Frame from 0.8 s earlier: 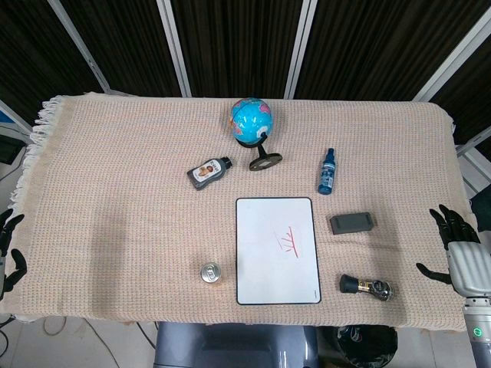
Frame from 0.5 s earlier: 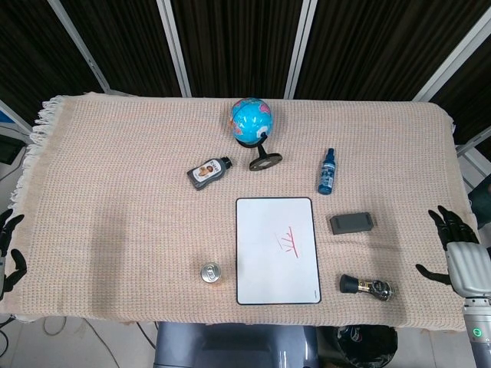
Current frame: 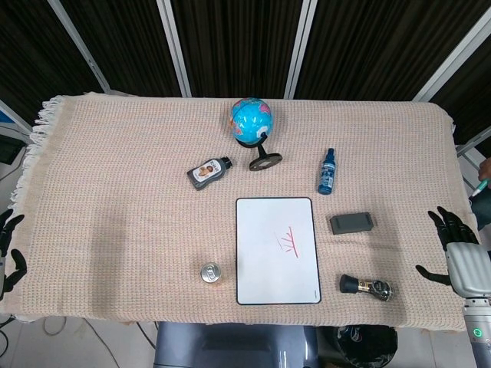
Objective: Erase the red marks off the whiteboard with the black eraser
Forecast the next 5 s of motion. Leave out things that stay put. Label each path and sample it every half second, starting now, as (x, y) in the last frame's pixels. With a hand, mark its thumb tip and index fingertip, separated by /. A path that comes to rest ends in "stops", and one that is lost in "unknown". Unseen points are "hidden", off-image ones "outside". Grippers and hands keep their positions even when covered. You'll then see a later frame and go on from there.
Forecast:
black eraser: (351, 223) (351, 223) (351, 223) (351, 223) (351, 223) (351, 223) (351, 222) (349, 220) (345, 217) (318, 219) (288, 222)
right robot hand: (416, 266)/(428, 212) (407, 262)/(412, 207) (391, 248)/(387, 195) (372, 239)/(362, 193) (360, 235)/(349, 199) (354, 233)/(344, 206) (351, 231)/(344, 210) (350, 229)/(344, 208) (345, 226)/(339, 206) (320, 228)/(312, 207) (291, 231)/(283, 211)

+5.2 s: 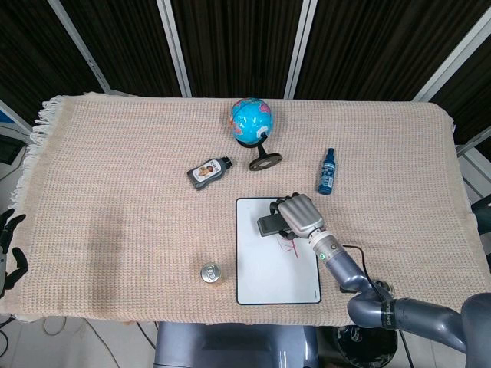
black eraser: (278, 223) (275, 226) (277, 234) (285, 244) (292, 255) (285, 248) (284, 229) (287, 215) (308, 223) (347, 223) (351, 229)
right robot hand: (280, 232)/(272, 212) (277, 235)/(269, 216) (279, 243)/(271, 224) (288, 253)/(279, 233) (295, 264)/(286, 245) (288, 257)/(279, 237) (285, 238)/(279, 218) (286, 225)/(282, 205) (308, 232)/(303, 212) (346, 232)/(343, 212) (351, 244)/(342, 201)

